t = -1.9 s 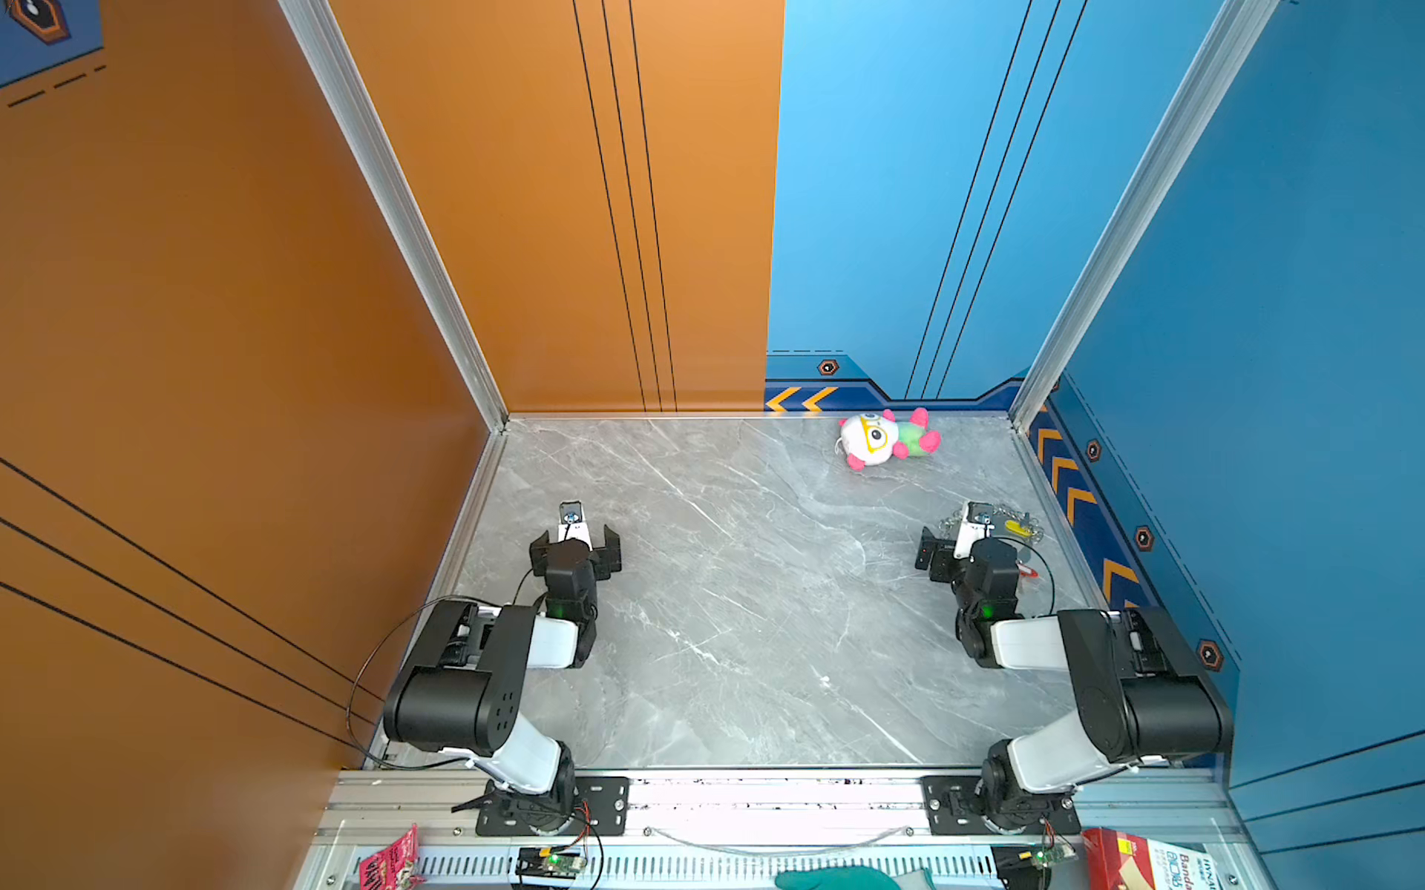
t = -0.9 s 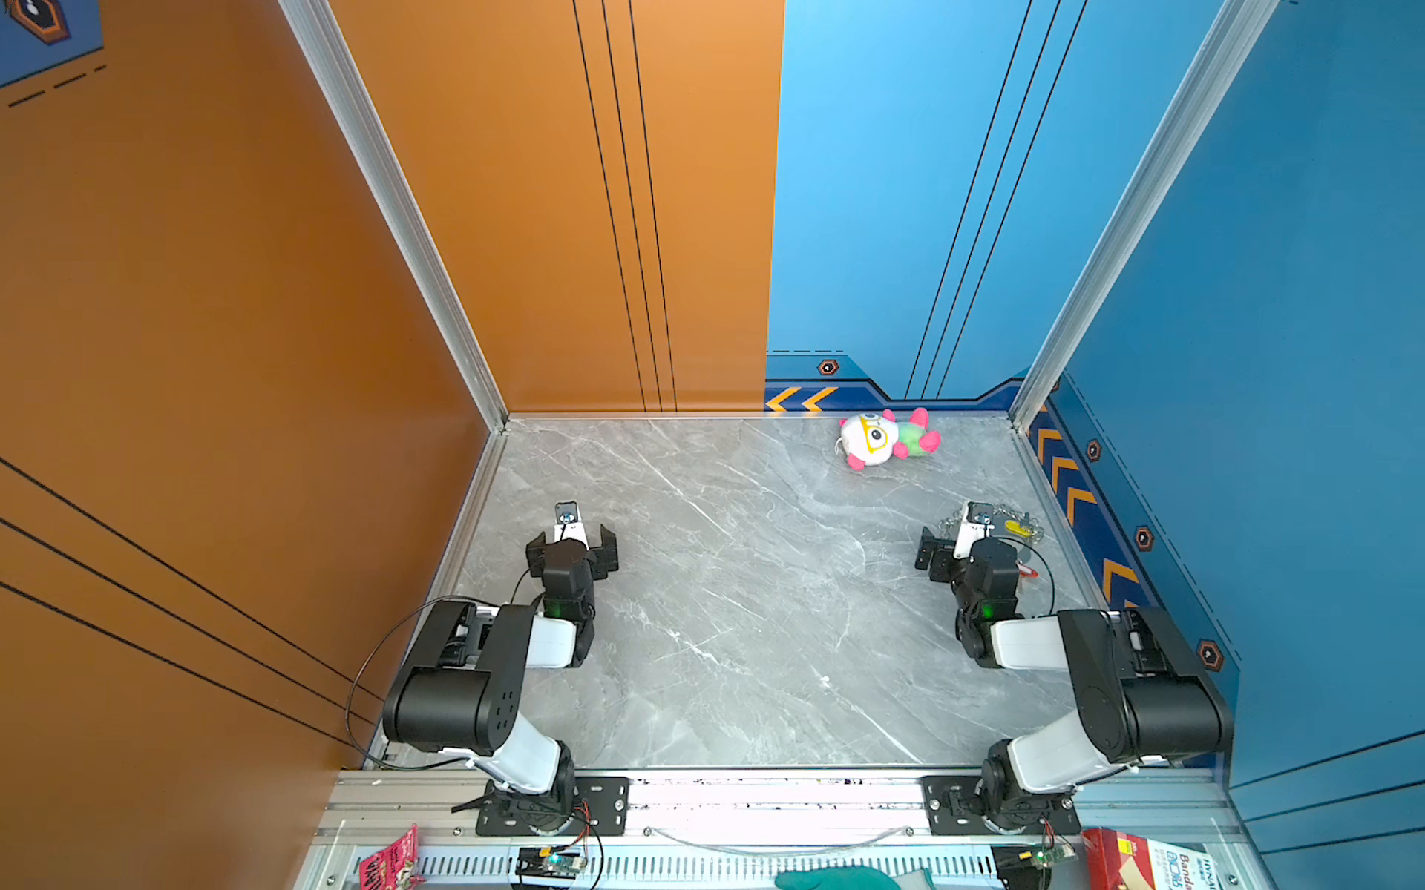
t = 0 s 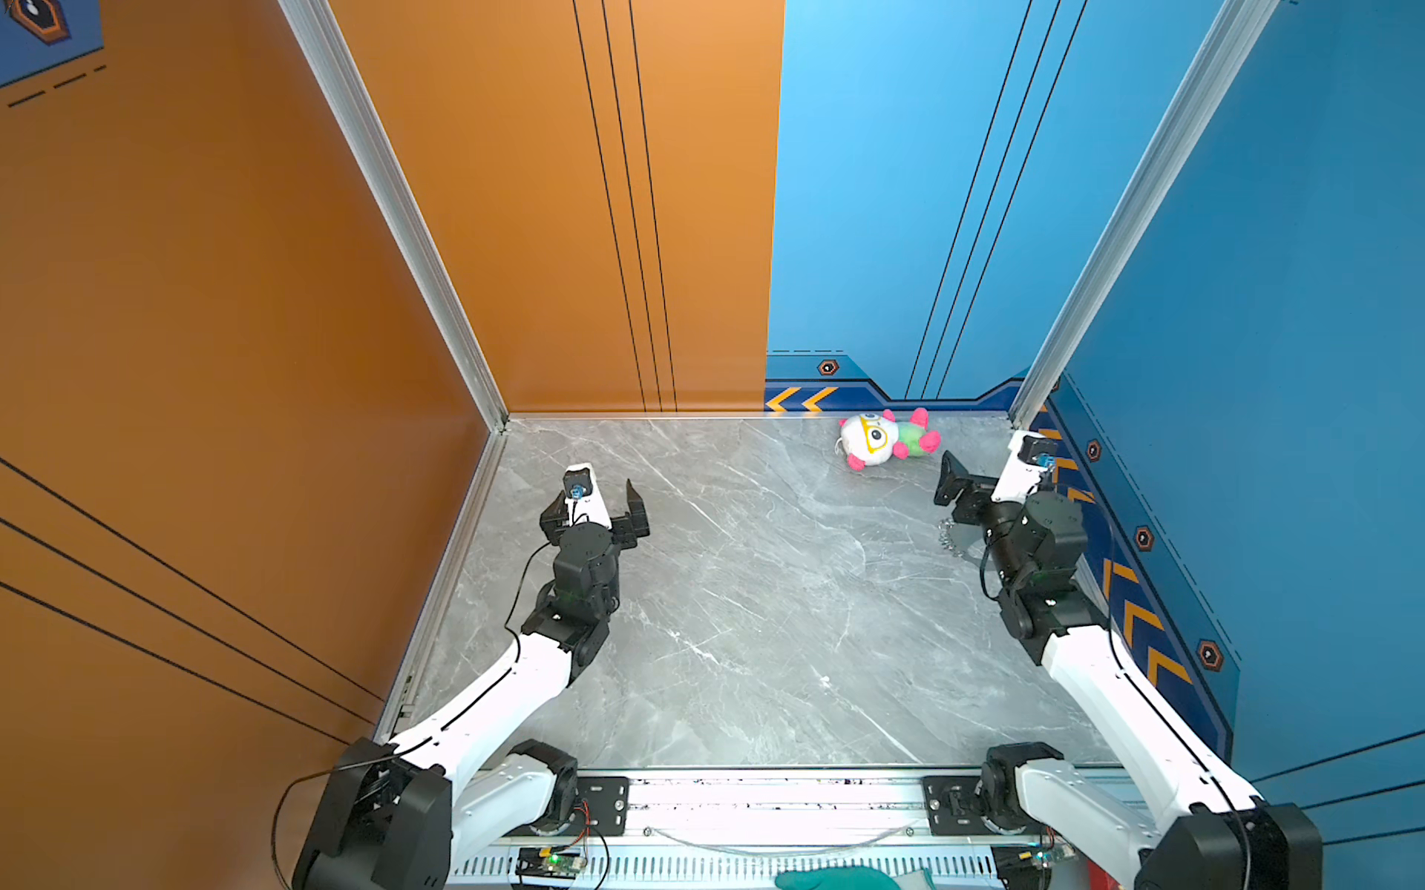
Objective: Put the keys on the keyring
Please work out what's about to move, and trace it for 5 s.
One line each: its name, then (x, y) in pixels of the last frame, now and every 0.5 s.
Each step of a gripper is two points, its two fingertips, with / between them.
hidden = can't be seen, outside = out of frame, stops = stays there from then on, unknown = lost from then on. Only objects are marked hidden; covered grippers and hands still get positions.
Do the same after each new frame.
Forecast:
large metal keyring with yellow tag: (991, 536) (991, 536) (990, 536) (989, 536) (944, 543) (848, 563) (826, 564) (808, 565) stops
robot's left gripper: (568, 494)/(628, 484) (563, 543)/(616, 520) (587, 550)/(640, 534) (590, 551)/(644, 535) (588, 551)/(642, 536) (580, 561)/(634, 544) (616, 572)/(669, 561) (670, 581)/(724, 580) stops
robot's right gripper: (948, 455)/(1010, 464) (966, 502)/(1013, 533) (934, 519)/(979, 547) (924, 522)/(970, 548) (862, 527)/(909, 543) (760, 555)/(808, 559) (843, 520)/(881, 530) (863, 573)/(886, 577) (853, 575)/(872, 579) (851, 576)/(863, 578) (857, 576)/(861, 577)

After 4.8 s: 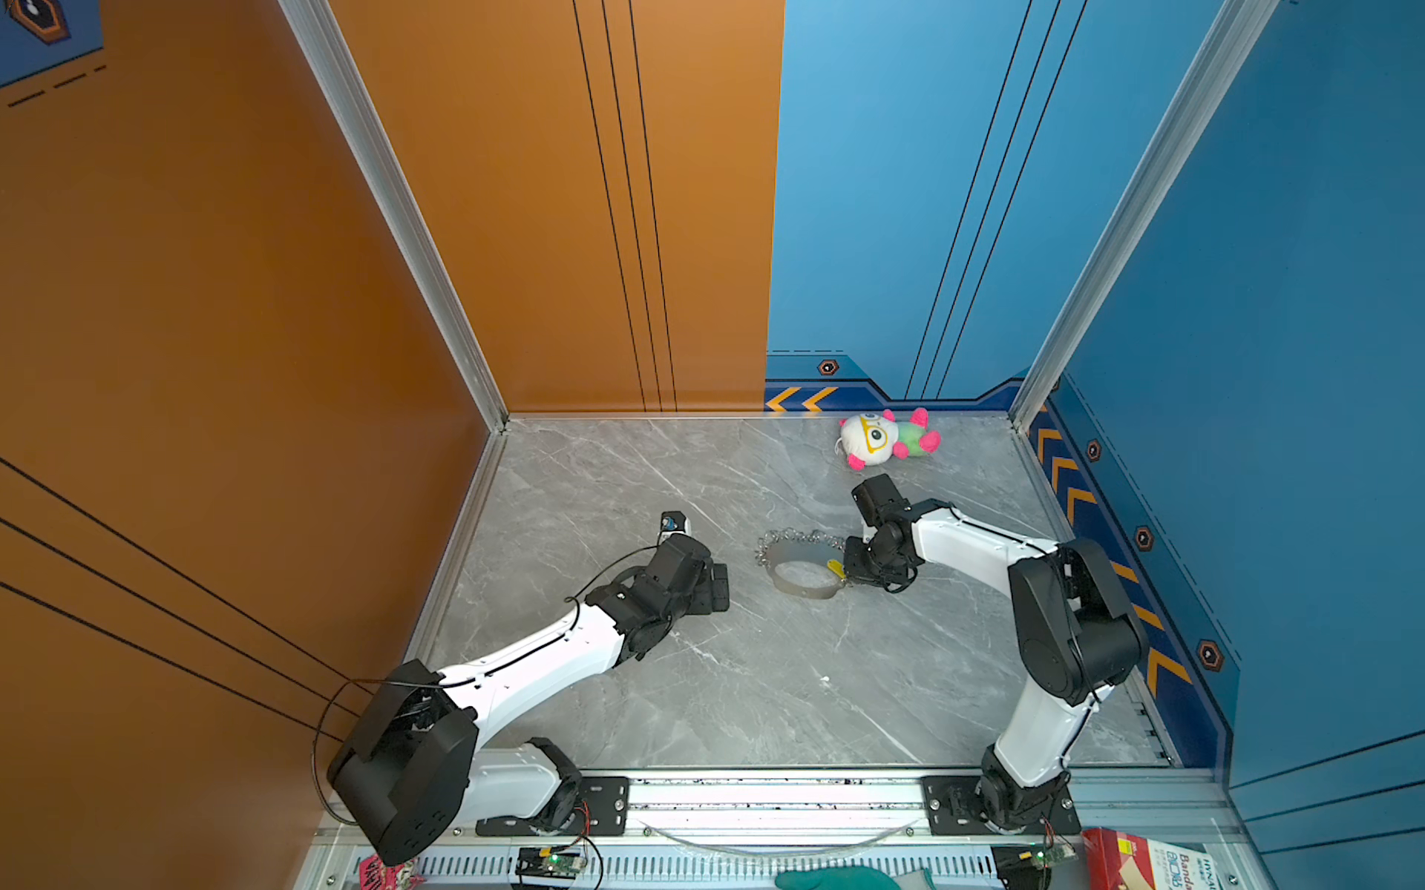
large metal keyring with yellow tag: (804, 563) (807, 563) (810, 563) (810, 562) (808, 561) (807, 561) (806, 561) (808, 561) (811, 561) (801, 580) (792, 591)
robot's right gripper: (854, 576)/(861, 577) (855, 573)/(856, 573) (871, 568)/(882, 571) (866, 577)/(876, 583) (860, 570)/(869, 577) (857, 559)/(866, 567) (852, 569)/(859, 575) (852, 570)/(859, 576) (859, 570)/(864, 573) (852, 566)/(855, 568) (825, 549)/(826, 549)

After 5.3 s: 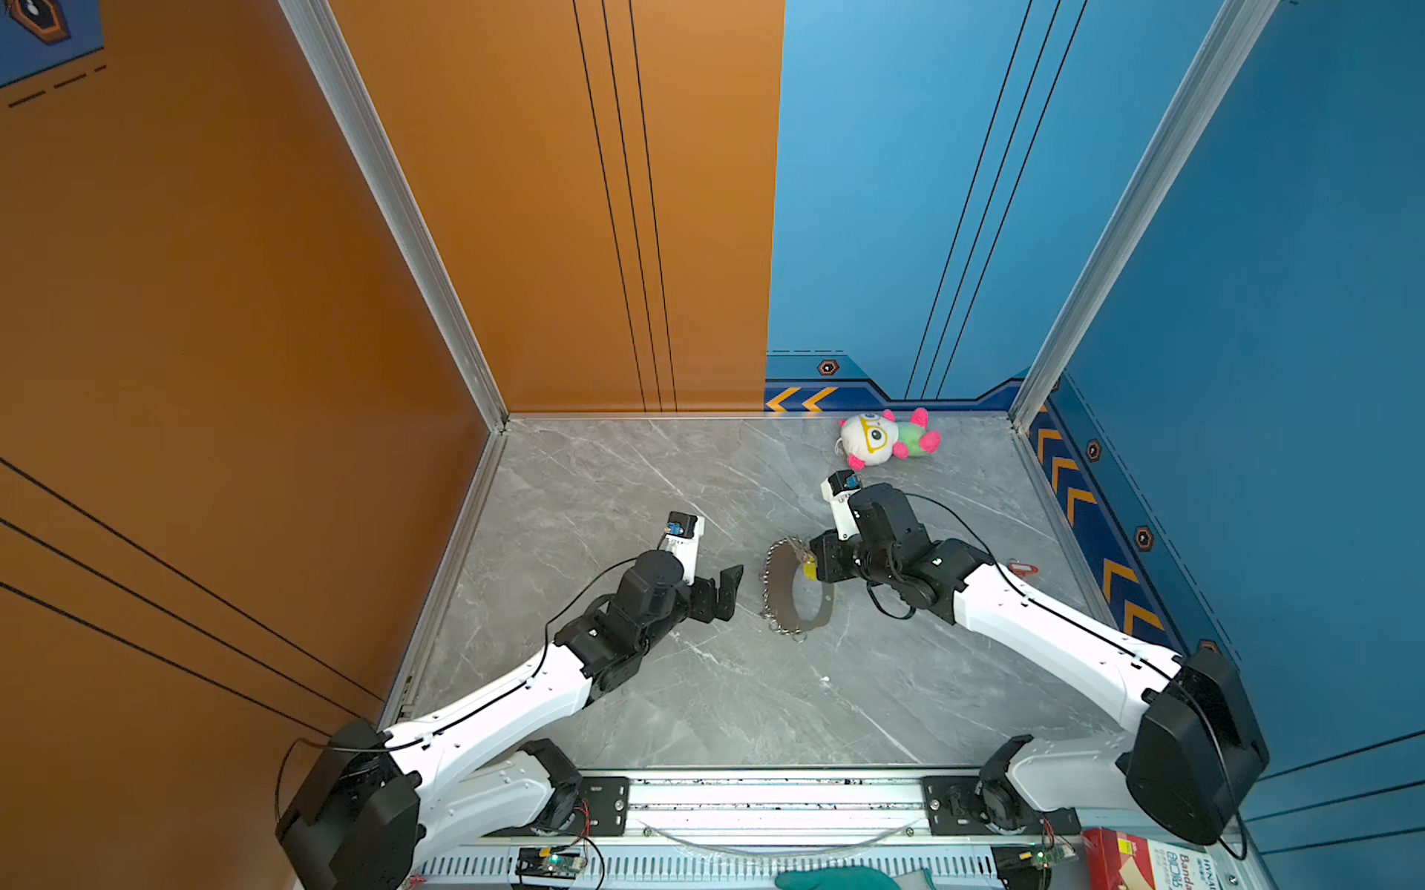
large metal keyring with yellow tag: (795, 585) (770, 596) (767, 613) (773, 616) (782, 626) (782, 627) (777, 628) (777, 629) (780, 636) (780, 629) (775, 625)
robot's left gripper: (688, 554)/(741, 569) (721, 552)/(764, 588) (730, 570)/(766, 611) (758, 601)/(762, 608) (763, 605)/(765, 608) (764, 606)/(766, 609) (762, 606)/(764, 609) (764, 609)/(766, 612) stops
robot's right gripper: (813, 545)/(814, 544) (781, 567)/(781, 566) (780, 587)/(780, 586) (781, 591)/(781, 590) (785, 583)/(793, 571) (785, 603)/(798, 583) (774, 634)/(787, 611) (773, 614)/(783, 600) (796, 599)/(806, 584) stops

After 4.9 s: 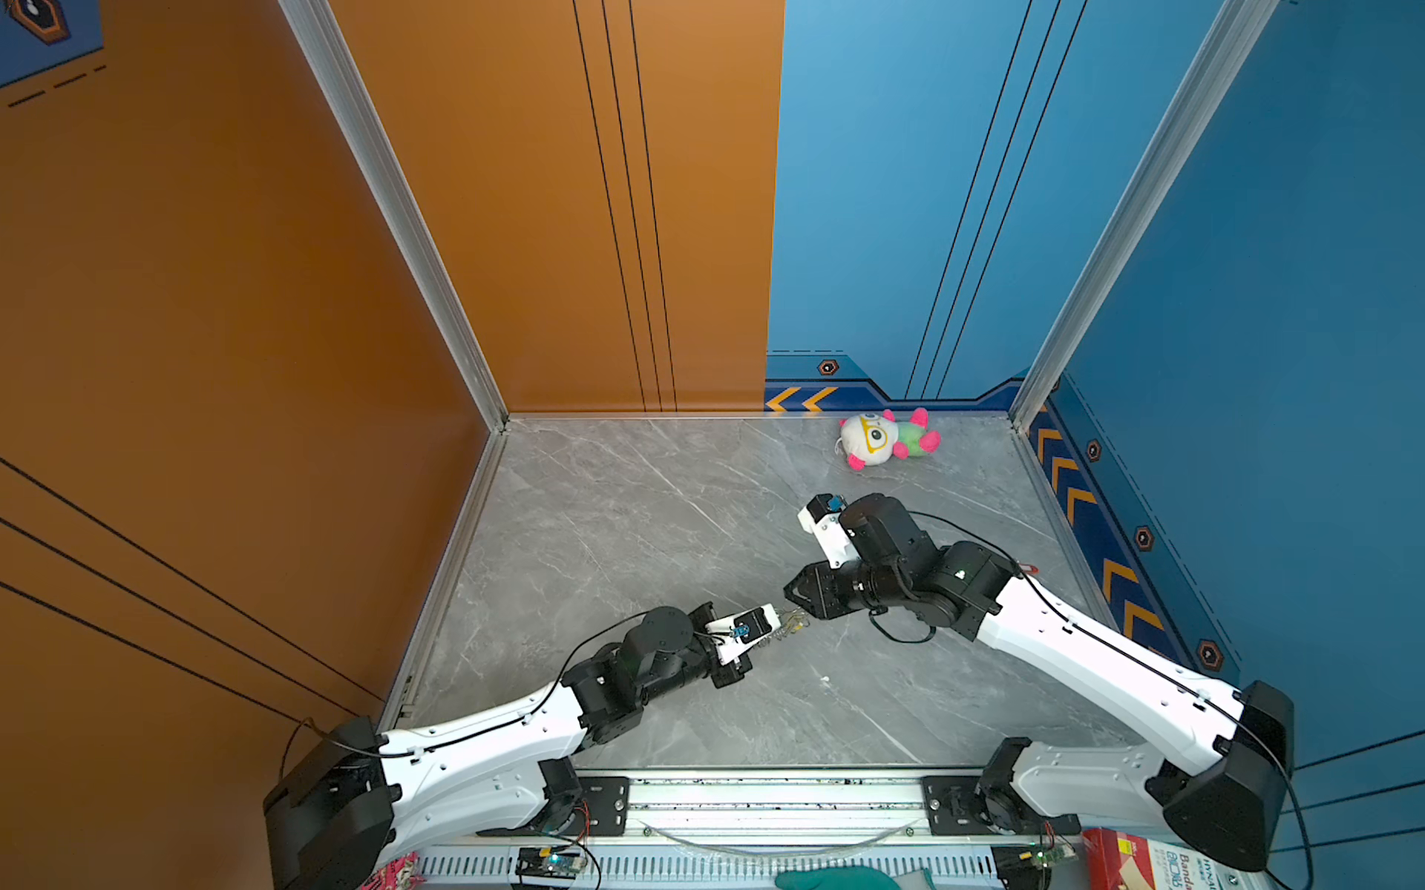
large metal keyring with yellow tag: (775, 625) (775, 625) (775, 625) (775, 625) (776, 625) (783, 628) (792, 637) (784, 647) (783, 651) stops
robot's right gripper: (786, 592)/(799, 589) (785, 596)/(799, 593) (784, 601)/(793, 598) (782, 598)/(789, 597) (787, 600)/(788, 600) (794, 593)/(795, 592) (789, 604)/(790, 603) (789, 612)/(789, 611) (785, 625)/(786, 624) (781, 629)/(781, 628) (780, 636)/(781, 632)

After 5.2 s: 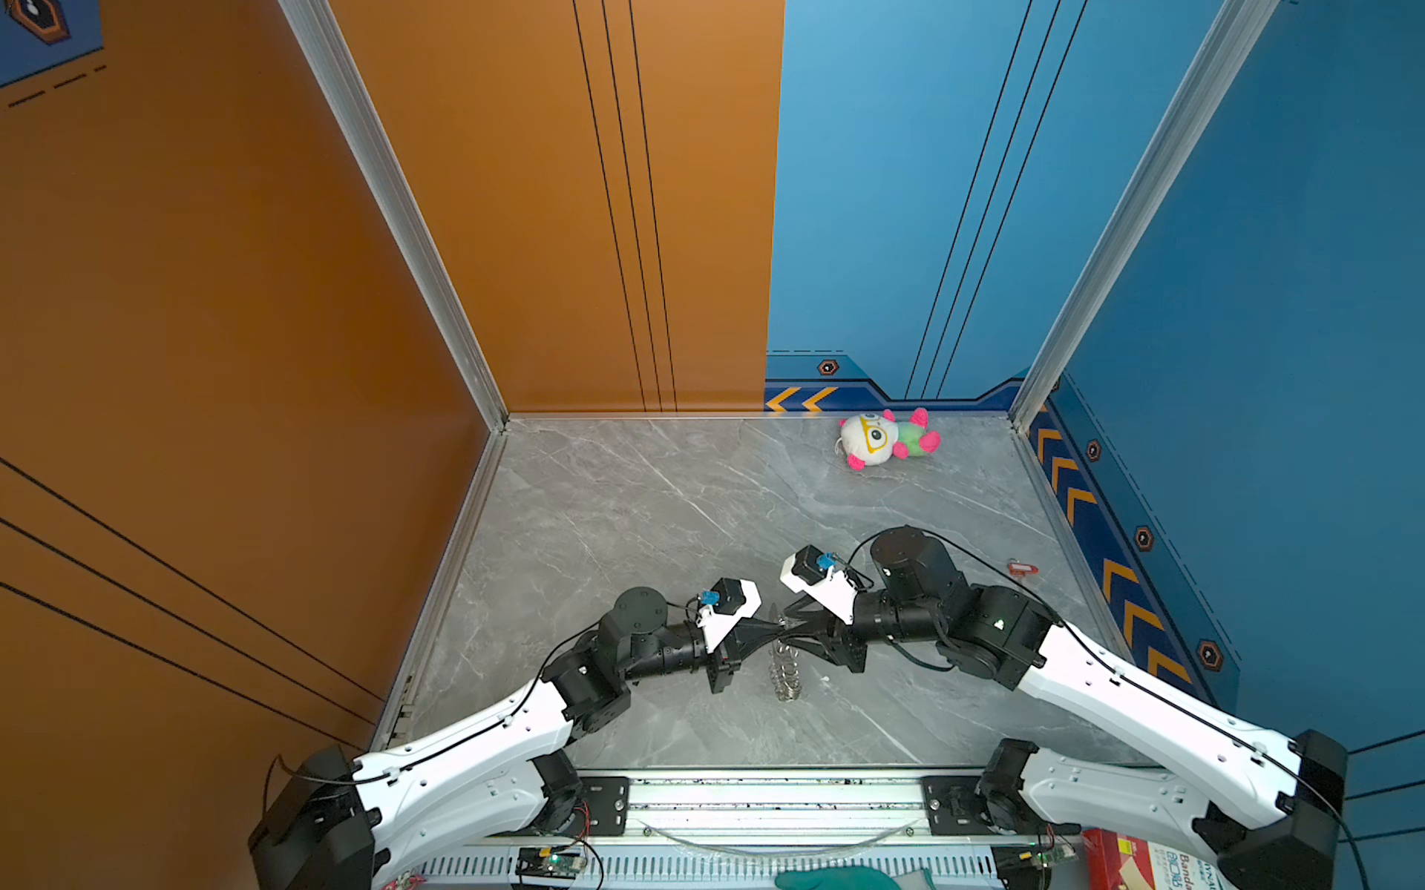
large metal keyring with yellow tag: (784, 661) (775, 639) stops
robot's right gripper: (780, 637)/(786, 615) (844, 554)/(870, 538) (992, 552)/(1018, 567) (997, 552)/(1021, 560) (1003, 558)/(1026, 564) (1005, 559)/(1028, 565) (1005, 560)/(1028, 567) (1011, 572)/(1031, 581) (1007, 561)/(1028, 571) stops

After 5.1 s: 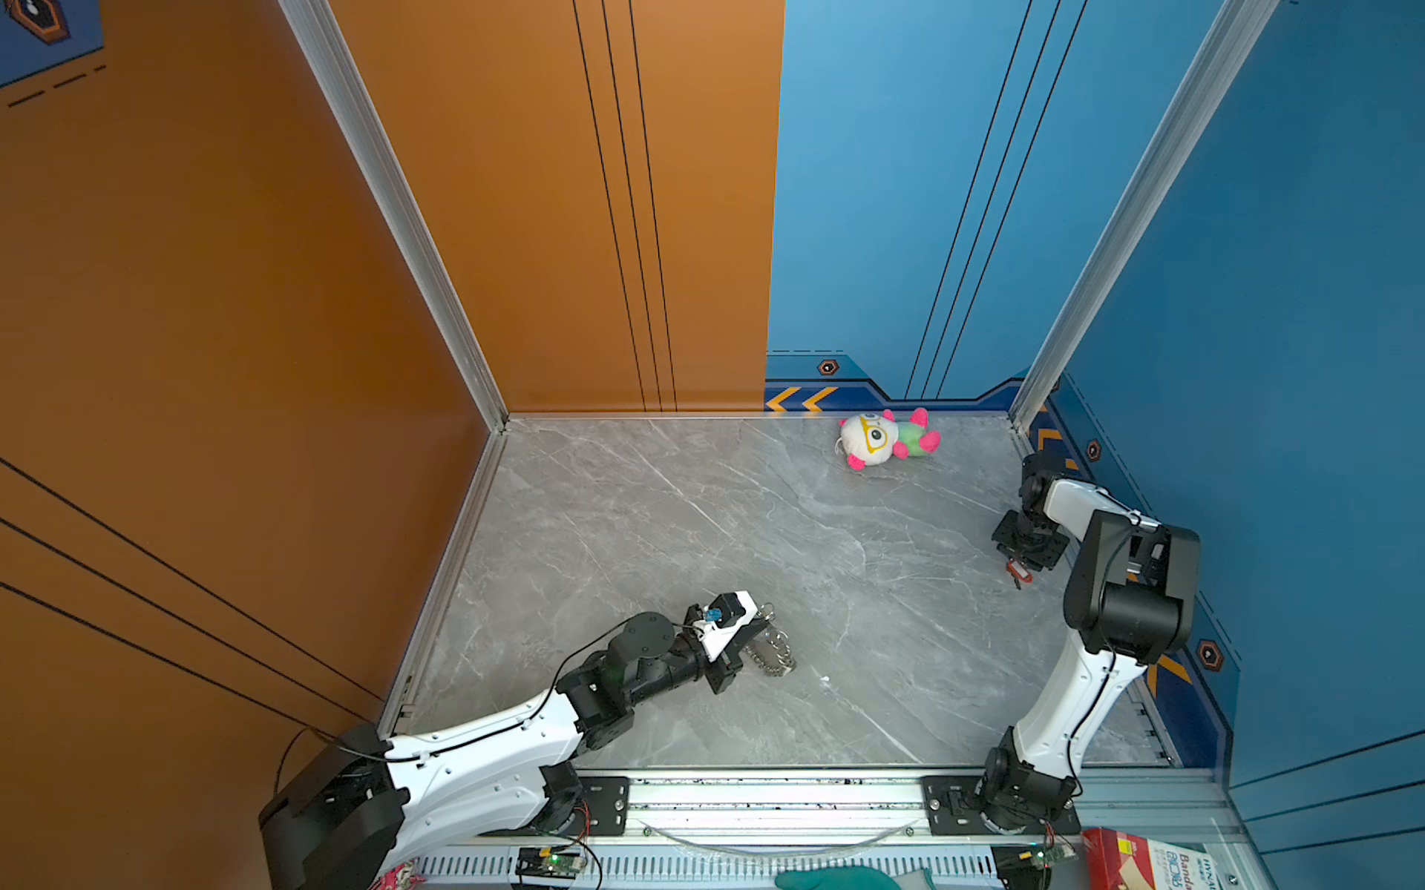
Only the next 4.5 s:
large metal keyring with yellow tag: (766, 639) (766, 639) (768, 644) (771, 650) (774, 656) (777, 667) stops
key with red tag: (1020, 574) (1024, 574) (949, 577) (873, 580) (810, 594) (800, 641) (801, 652) stops
robot's left gripper: (766, 623)/(767, 624) (766, 623)/(767, 624) (766, 623)/(767, 624) (766, 627)/(766, 628) (776, 638)/(776, 639) (778, 649)/(778, 650) stops
robot's right gripper: (1013, 556)/(1029, 565) (1017, 559)/(1022, 561) (1011, 551)/(1012, 551) (879, 525)/(880, 525) (813, 597)/(813, 596) (798, 636)/(798, 635) (800, 638)/(800, 637) (796, 641)/(796, 641) stops

